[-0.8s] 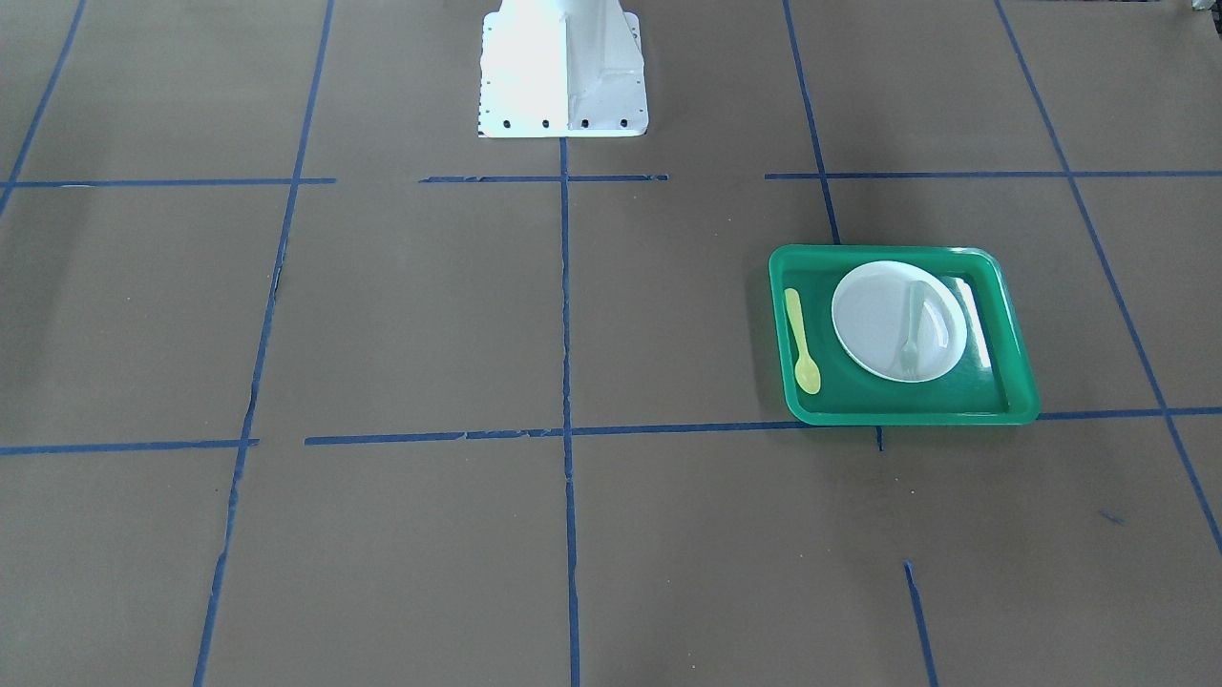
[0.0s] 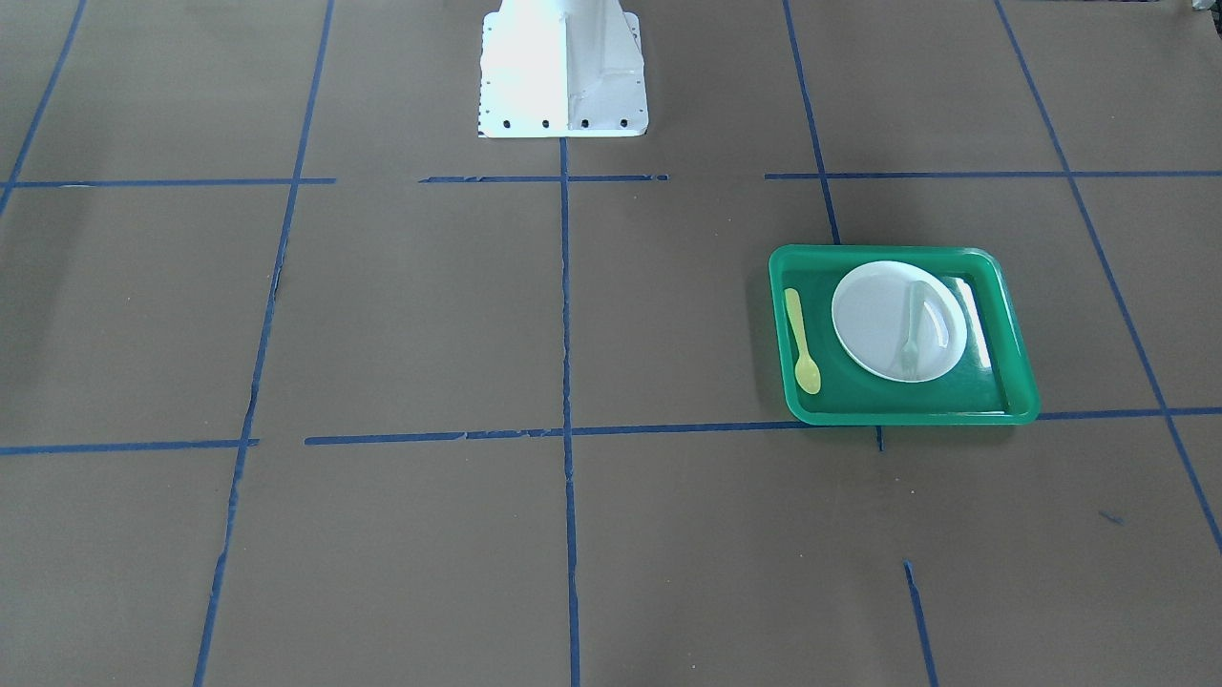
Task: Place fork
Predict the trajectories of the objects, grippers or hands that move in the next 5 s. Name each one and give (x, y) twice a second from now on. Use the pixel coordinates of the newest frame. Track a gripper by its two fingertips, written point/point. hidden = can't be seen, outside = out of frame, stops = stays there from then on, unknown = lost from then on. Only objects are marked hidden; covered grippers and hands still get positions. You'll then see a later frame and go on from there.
pale green plastic fork: (913, 326) (913, 326) (913, 326) (913, 326) (913, 326) (913, 326) (915, 325) (916, 324) (959, 329) (987, 334) (980, 341)
robot's left gripper: outside (1198, 269)/(1120, 257) (1041, 290)/(972, 282) (959, 320)/(897, 314) (935, 330)/(883, 325) (930, 333)/(886, 330) (911, 334)/(899, 333) (913, 322)/(903, 320) (958, 320)/(948, 319) (993, 331)/(982, 331) (996, 332)/(984, 331)

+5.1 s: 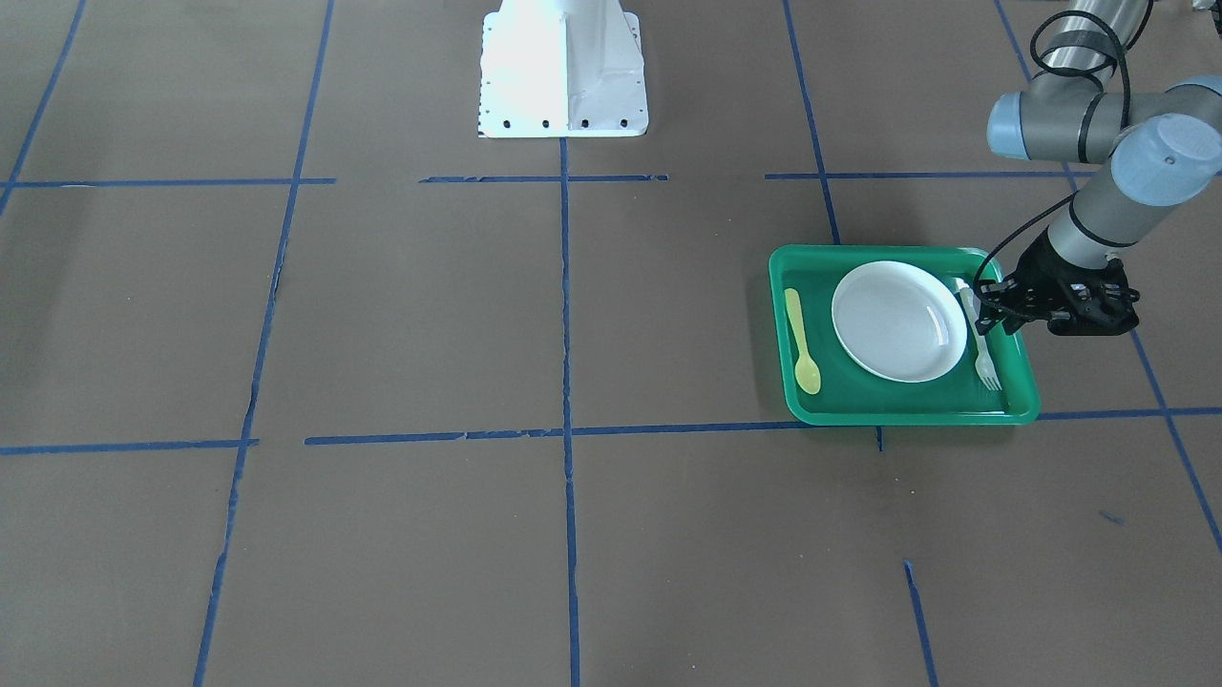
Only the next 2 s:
robot's left gripper: (998, 331)/(983, 331) (1055, 328)/(990, 326) (1207, 333)/(1122, 322) outside outside

